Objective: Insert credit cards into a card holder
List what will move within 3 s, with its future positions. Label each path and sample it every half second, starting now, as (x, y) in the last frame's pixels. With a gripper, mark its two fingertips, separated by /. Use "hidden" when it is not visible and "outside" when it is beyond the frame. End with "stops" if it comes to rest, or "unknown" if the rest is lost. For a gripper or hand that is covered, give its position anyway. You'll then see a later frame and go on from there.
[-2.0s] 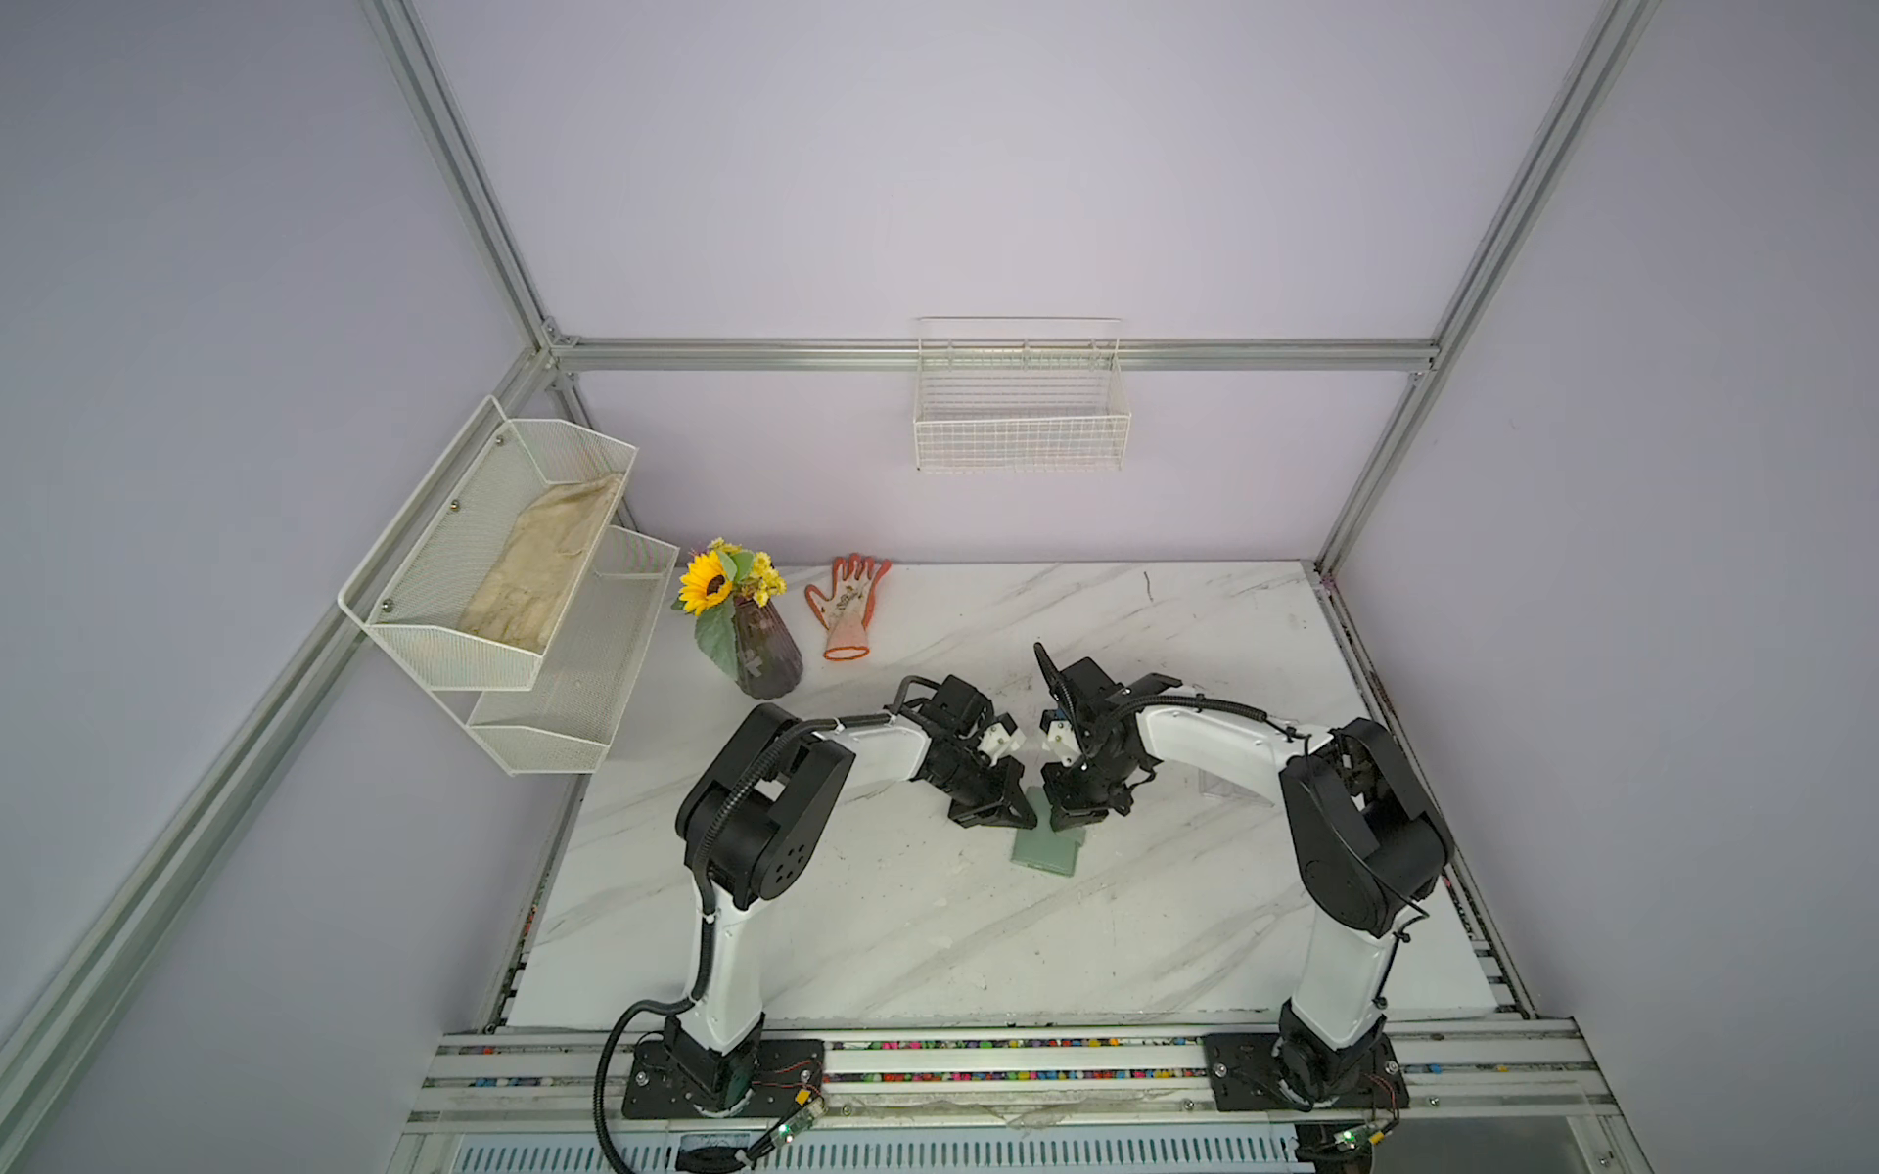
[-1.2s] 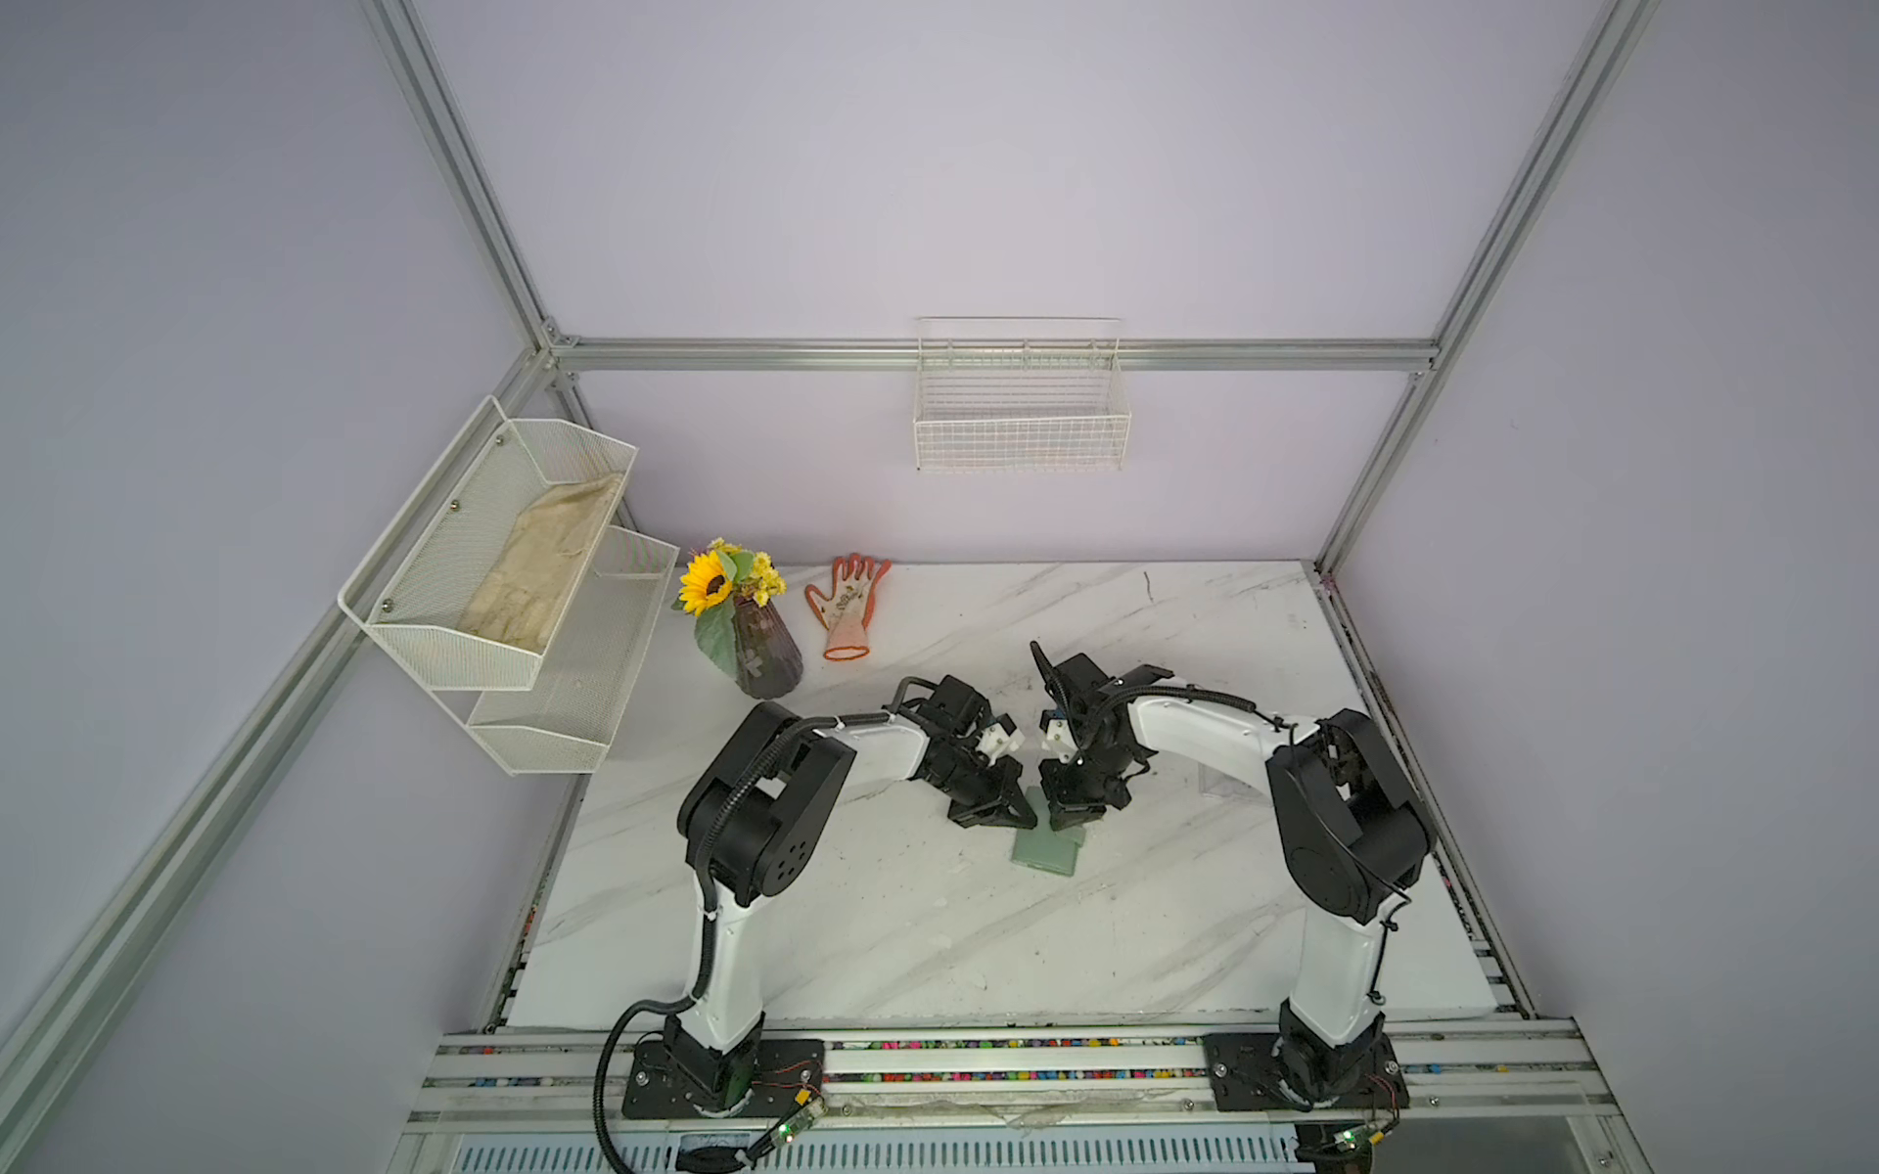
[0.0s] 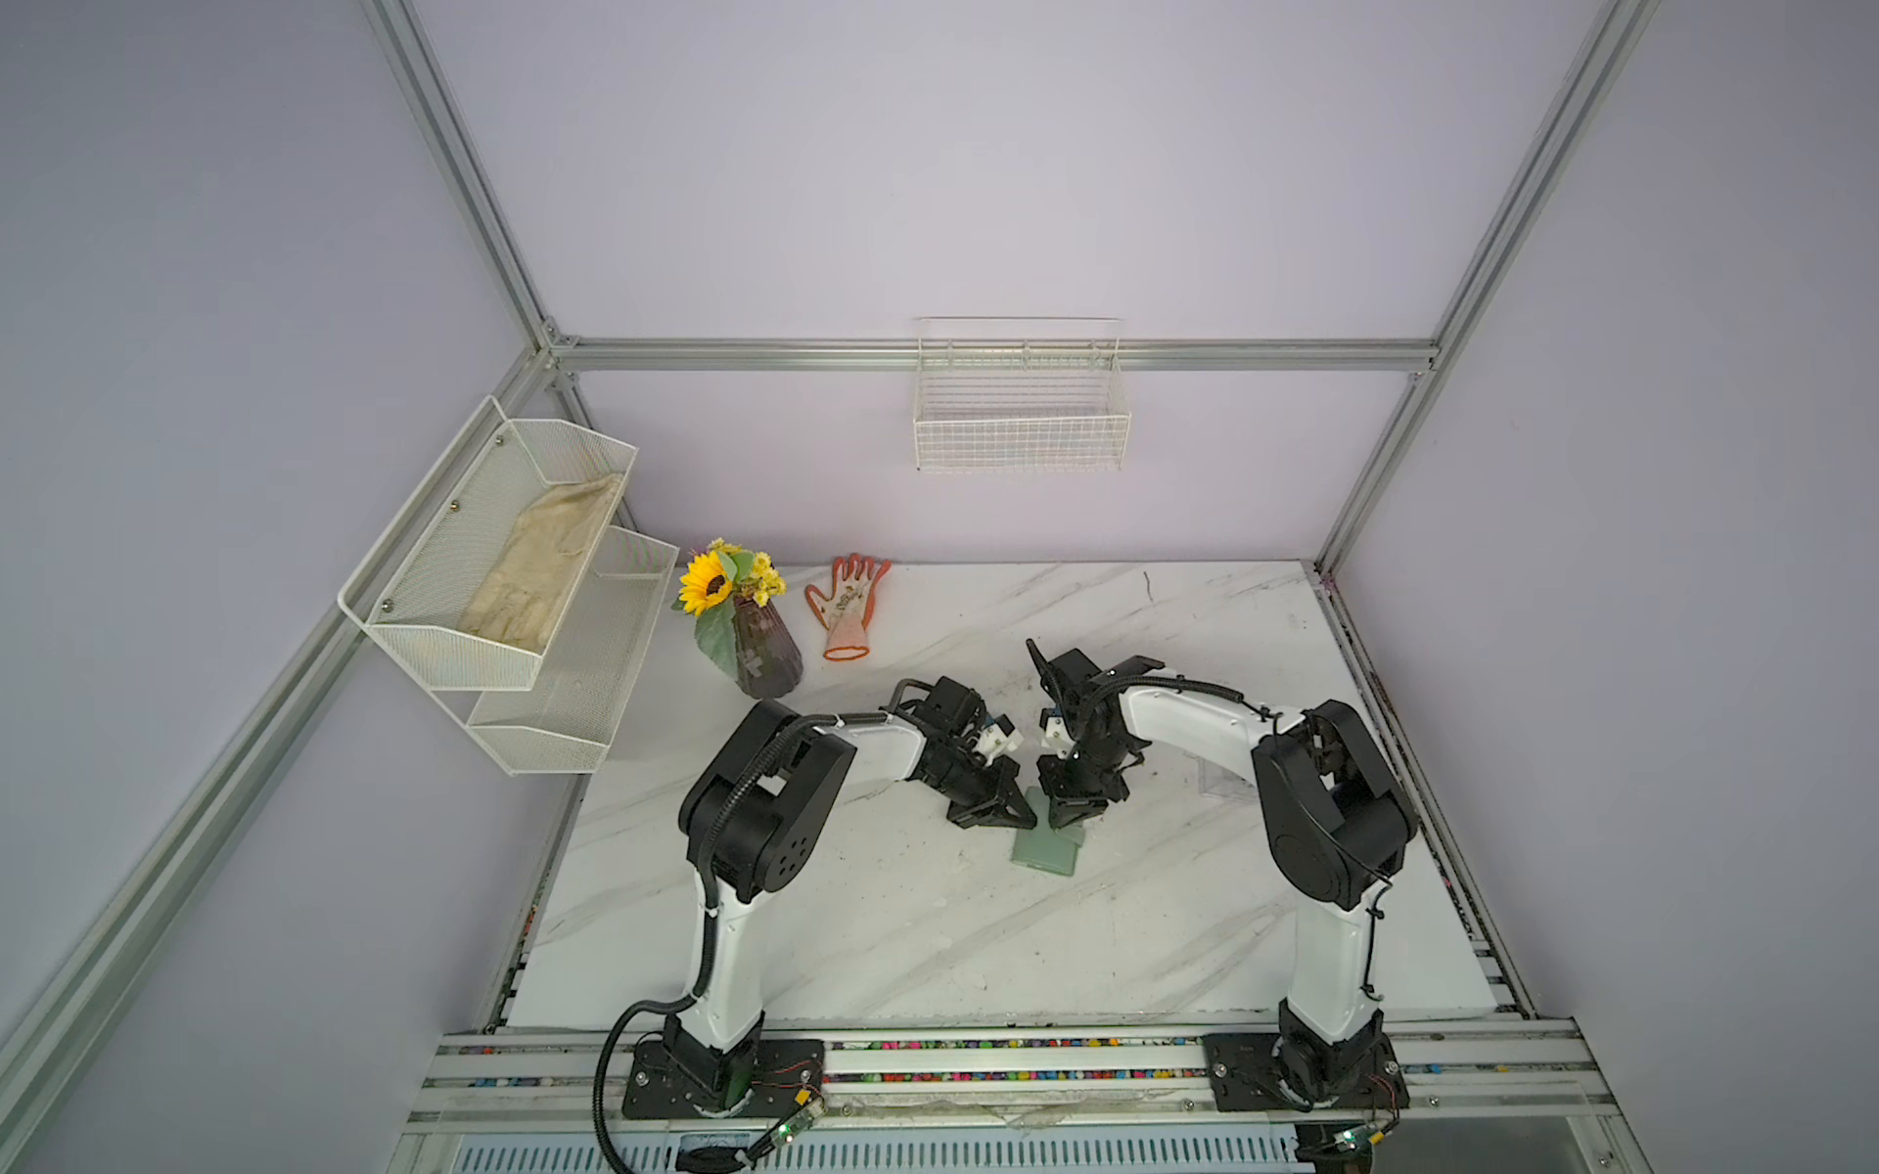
green card holder: (1048, 831) (1046, 829) (1013, 810) stops
robot's left gripper: (1033, 826)/(1033, 826) (1032, 826)/(1032, 826) (998, 781)/(1053, 770) (830, 664)/(897, 654) (717, 716)/(793, 710) stops
robot's right gripper: (1054, 823)/(1062, 823) (1050, 796)/(1066, 795) (1085, 700)/(1122, 701) (1199, 655)/(1252, 659) (1184, 687)/(1232, 690) (1203, 684)/(1253, 690) (1195, 682)/(1248, 686)

